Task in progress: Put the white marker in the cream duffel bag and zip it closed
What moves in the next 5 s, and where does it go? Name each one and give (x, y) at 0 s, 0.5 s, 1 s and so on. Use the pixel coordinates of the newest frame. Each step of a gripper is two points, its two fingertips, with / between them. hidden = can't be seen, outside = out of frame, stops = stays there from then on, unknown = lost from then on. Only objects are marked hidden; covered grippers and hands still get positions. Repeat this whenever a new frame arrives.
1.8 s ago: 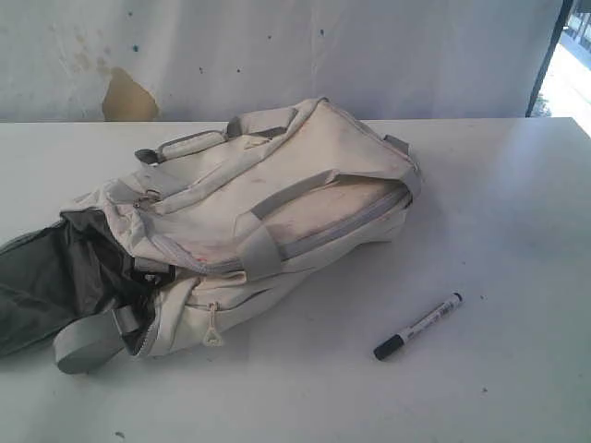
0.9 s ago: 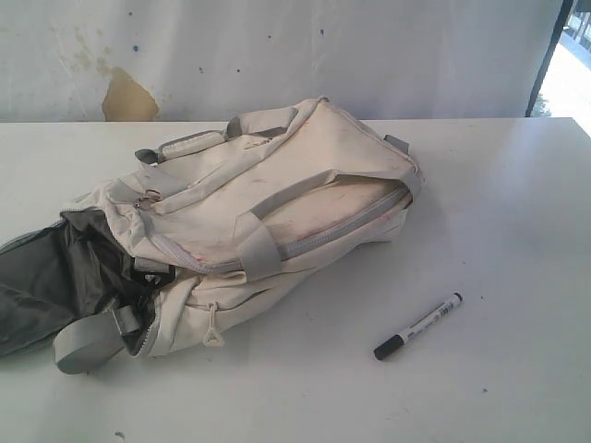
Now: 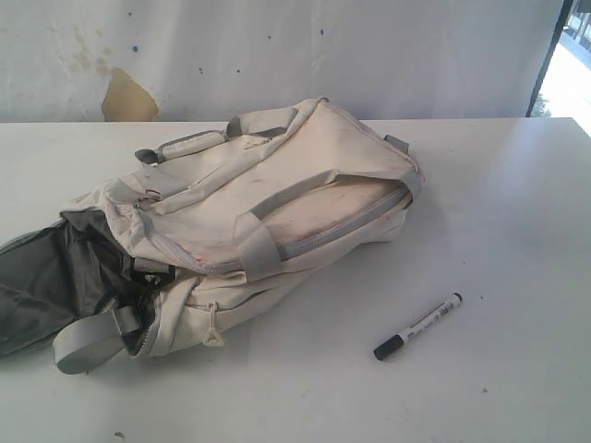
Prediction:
cream duffel bag: (222, 234) (222, 234) (222, 234) (222, 234) (222, 234) (222, 234) (211, 236) (200, 241) (196, 250) (191, 259) (189, 262)
robot's left gripper: outside outside outside/(48, 171) (64, 180)/(112, 163) (103, 205)/(144, 180) (133, 203)/(139, 198) (129, 177)/(130, 175) (94, 156)/(94, 154) (96, 200)/(96, 198) stops
robot's right gripper: outside (508, 222)/(555, 244) (458, 231)/(500, 260) (422, 221)/(459, 252) (371, 220)/(407, 248) (339, 212)/(372, 242) (346, 221)/(350, 224) (336, 188)/(340, 191) (344, 210)/(356, 215) (325, 167)/(361, 178) (187, 159)/(223, 165)

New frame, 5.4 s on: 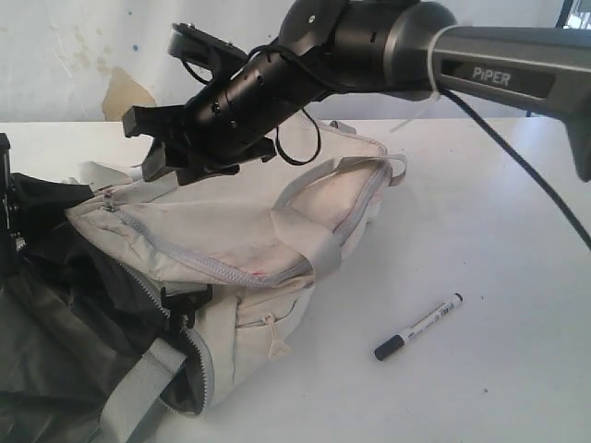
cream duffel bag: (189, 262) (189, 262) (189, 262) (189, 262) (187, 263) (187, 262) (187, 262) (176, 258) stops
robot's left gripper: (94, 198)/(95, 196) (94, 198)/(95, 196) (95, 198)/(95, 197) (94, 199)/(95, 198) (92, 202)/(92, 200) (91, 202)/(92, 200) (89, 204)/(89, 202) (72, 188)/(72, 186) (69, 191)/(69, 189) (70, 174)/(70, 172) (65, 194)/(77, 149)
robot's right gripper: (139, 176)/(173, 180) (85, 192)/(121, 193) (85, 194)/(113, 195) (79, 195)/(106, 198) (96, 205)/(98, 205) (104, 187)/(105, 187) (125, 214)/(126, 214) (183, 217)/(185, 216) (298, 250)/(300, 249) (287, 248)/(289, 248) (219, 237)/(270, 232)

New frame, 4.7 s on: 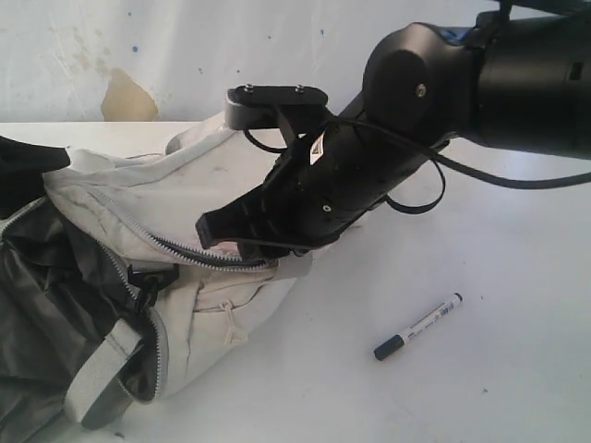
cream duffel bag: (173, 257) (175, 258) (184, 265) (186, 267) (189, 266) (193, 266) (197, 266) stops
robot's left gripper: (67, 178)/(71, 157) (64, 197)/(78, 157) (26, 194)/(58, 164) (61, 206)/(100, 201) (106, 221)/(143, 230) (119, 222)/(154, 238) (119, 222)/(154, 238) (124, 224)/(155, 247) (155, 238)/(179, 272) (214, 258)/(220, 325) (198, 273)/(202, 293)
robot's right gripper: (243, 257)/(270, 250) (240, 199)/(285, 201) (254, 206)/(290, 210) (251, 217)/(285, 220) (268, 230)/(270, 231) (346, 215)/(349, 215) (380, 282)/(383, 282) (324, 306)/(382, 302) (331, 279)/(383, 276) (331, 263)/(375, 261) (282, 214)/(324, 216)

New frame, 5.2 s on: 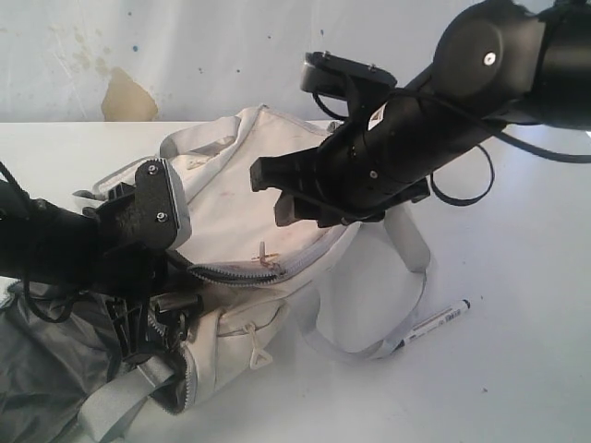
robot's left gripper: (199, 280)/(199, 283) (199, 280)/(199, 283) (199, 281)/(200, 284) (199, 282)/(200, 285) (197, 279)/(198, 281) (196, 276)/(197, 278) (196, 276)/(197, 279) (197, 278)/(198, 280) (188, 254)/(207, 306) (207, 256)/(227, 313) (201, 228)/(226, 286)
robot's right gripper: (275, 221)/(315, 223) (241, 237)/(278, 239) (235, 265)/(266, 265) (261, 268)/(264, 268) (329, 194)/(331, 194) (390, 138)/(393, 138) (412, 133)/(414, 133) (392, 145)/(418, 147) (373, 179)/(391, 181) (415, 241)/(422, 241) (444, 266)/(452, 264)

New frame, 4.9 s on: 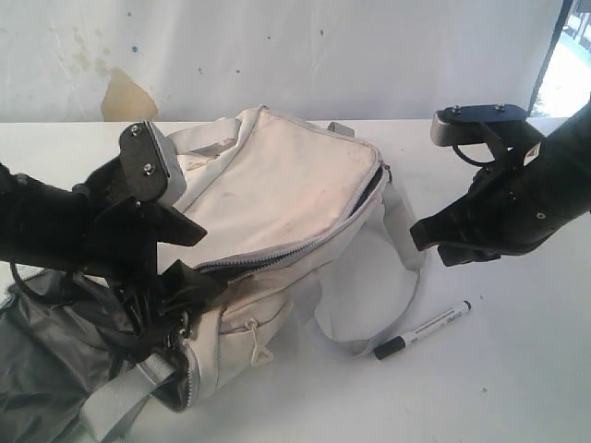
cream duffel bag: (201, 265) (201, 265) (201, 265) (201, 265) (201, 265) (198, 260) (195, 254) (192, 249) stops
white marker with black cap: (423, 330) (423, 330) (423, 330) (423, 330) (423, 330) (422, 329) (421, 329) (420, 328) (423, 332) (428, 339) (428, 348)
robot's left gripper: (204, 238)/(226, 297) (197, 223)/(223, 279) (194, 233)/(223, 281) (223, 249)/(238, 272) (237, 230)/(238, 232) (204, 125)/(205, 126) (131, 73)/(133, 74) (125, 71)/(127, 72) stops
robot's right gripper: (442, 259)/(450, 257) (445, 271)/(453, 269) (445, 270)/(453, 268) (445, 270)/(453, 268) (445, 269)/(453, 268) (445, 269)/(453, 267) (442, 281)/(451, 279) (427, 315)/(443, 297) (406, 348)/(415, 310) (408, 352)/(410, 341) (408, 358)/(411, 348)

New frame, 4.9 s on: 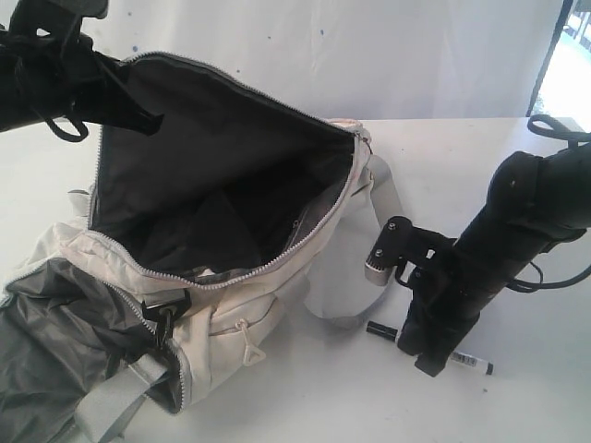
cream duffel bag: (192, 249) (192, 249) (192, 249) (192, 249) (192, 249) (192, 249) (192, 249) (193, 251) (195, 257) (197, 262) (197, 265)
white marker with black cap: (429, 348) (425, 351) (429, 320) (388, 239) (323, 205) (270, 180) (270, 259) hidden hidden hidden hidden
robot's left gripper: (126, 72)/(128, 73) (129, 74)/(131, 75) (129, 74)/(131, 75) (129, 74)/(131, 75) (129, 74)/(131, 75) (129, 75)/(131, 76) (129, 75)/(131, 76) (134, 78)/(136, 79) (158, 94)/(159, 95) (187, 117)/(188, 118) (210, 209)/(210, 211)
robot's right gripper: (408, 359)/(411, 348) (404, 351)/(412, 344) (404, 312)/(414, 306) (371, 222)/(383, 222) (328, 163)/(337, 173) (261, 169)/(270, 177) (239, 155)/(280, 194) (232, 174)/(284, 195) (319, 277)/(328, 275) (416, 320)/(417, 319) (443, 322)/(443, 322)

